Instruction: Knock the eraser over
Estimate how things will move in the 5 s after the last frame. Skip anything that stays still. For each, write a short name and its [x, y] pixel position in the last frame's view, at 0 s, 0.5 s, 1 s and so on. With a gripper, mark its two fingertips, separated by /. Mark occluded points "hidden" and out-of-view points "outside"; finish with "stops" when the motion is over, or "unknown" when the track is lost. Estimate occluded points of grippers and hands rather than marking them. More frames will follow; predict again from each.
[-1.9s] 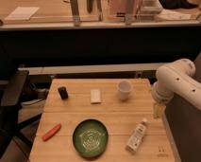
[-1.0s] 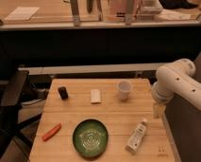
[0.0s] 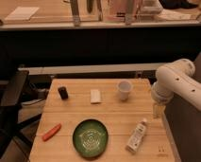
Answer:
robot's right gripper: [155, 116]/[149, 93] [144, 112]/[136, 90] [136, 110]/[127, 88] [128, 107]/[118, 86] [121, 105]/[110, 85] [112, 102]/[101, 84] [107, 101]/[95, 84] [104, 100]/[91, 84] [100, 100]/[87, 85] [96, 101]/[83, 86] [94, 102]/[80, 87]

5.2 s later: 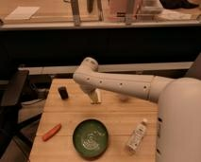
robot's right gripper: [93, 102]/[80, 87] [92, 102]/[78, 87] [91, 101]/[78, 88] [87, 97]/[81, 92] [83, 95]/[81, 93] [79, 94]/[78, 93] [76, 94]/[75, 93] [72, 94]/[71, 93] [69, 93]/[68, 92] [68, 92]/[67, 91] [67, 92]/[66, 91]

